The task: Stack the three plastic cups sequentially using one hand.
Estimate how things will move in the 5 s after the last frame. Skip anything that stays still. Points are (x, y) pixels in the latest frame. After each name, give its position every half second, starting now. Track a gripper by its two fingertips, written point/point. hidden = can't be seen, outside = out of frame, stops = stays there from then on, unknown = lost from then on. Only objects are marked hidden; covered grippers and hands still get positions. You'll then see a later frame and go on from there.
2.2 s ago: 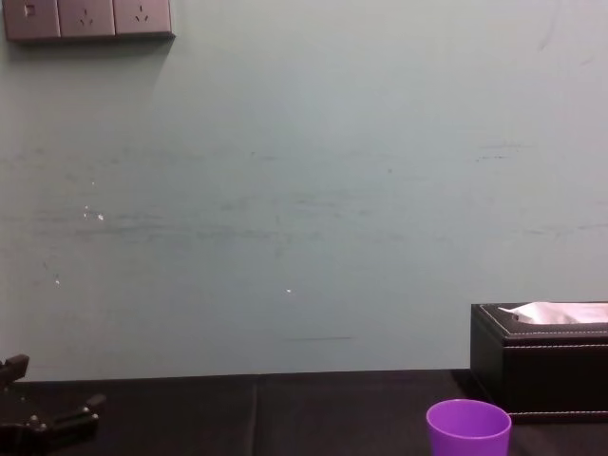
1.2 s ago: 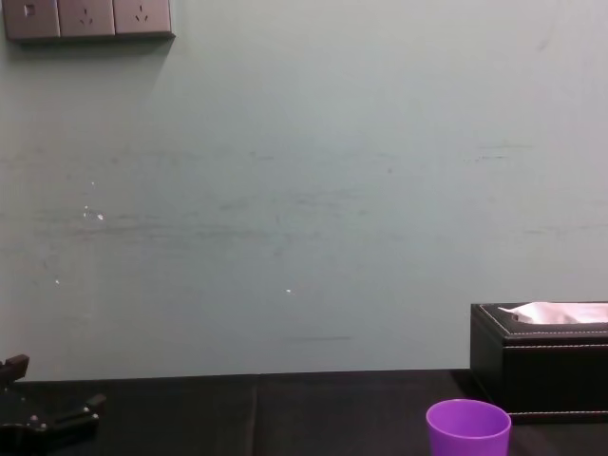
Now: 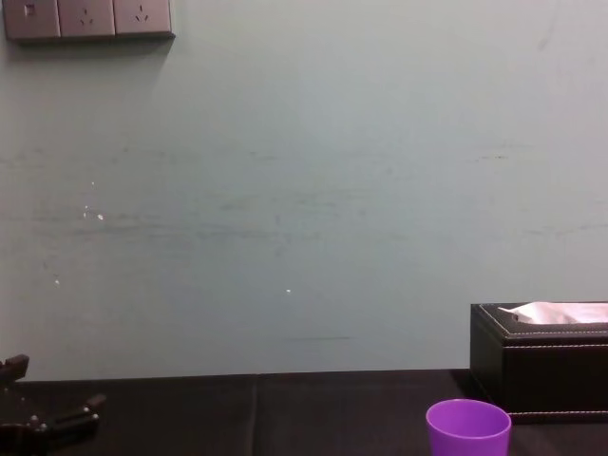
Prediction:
blue plastic cup: hidden hidden hidden hidden hidden (520, 341) (498, 355) (477, 369) (464, 388) (466, 415) (468, 437)
right gripper: outside outside outside outside outside (477, 355)/(517, 333) (457, 368)/(495, 346) (437, 382)/(472, 359) (425, 393)/(459, 368) (425, 402)/(459, 372) (430, 410)/(466, 376)

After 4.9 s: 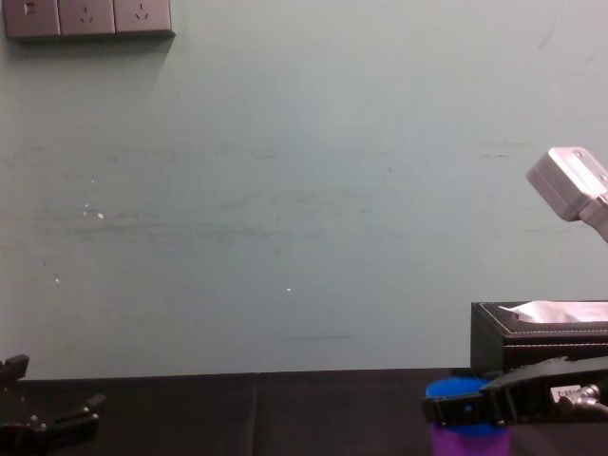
right gripper: (426, 409)/(459, 375) (447, 415)/(492, 379) (468, 420)/(526, 382) (489, 425)/(560, 386) outside outside outside outside outside outside outside

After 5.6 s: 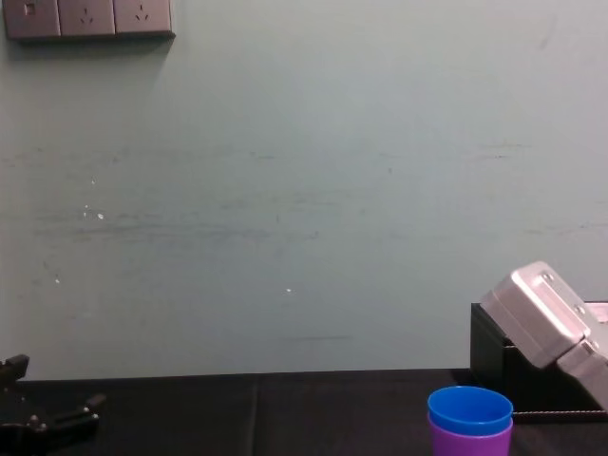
yellow-green plastic cup: hidden hidden hidden hidden hidden hidden hidden (453, 330) (460, 333) (468, 336) (471, 343)
right gripper: outside outside outside outside outside outside outside (409, 352)/(449, 330) (418, 354)/(456, 332) (427, 355)/(464, 334) (431, 361)/(467, 340)

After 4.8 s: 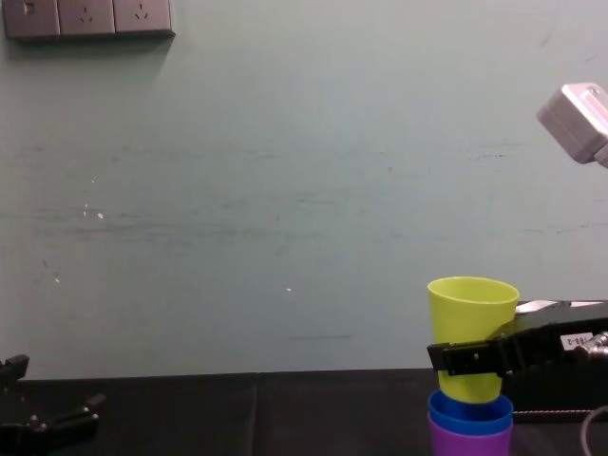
yellow-green plastic cup: (472, 338) (469, 350) (466, 362) (464, 371) (466, 413) (470, 431) stops
right gripper: (432, 356)/(468, 335) (430, 369)/(465, 348) (428, 382)/(463, 360) (425, 391)/(460, 369) (421, 393)/(467, 364) (419, 375)/(481, 337) (449, 343)/(522, 310) (511, 354)/(587, 326) (551, 390)/(600, 361) (575, 411)/(606, 381) (574, 410)/(606, 380)

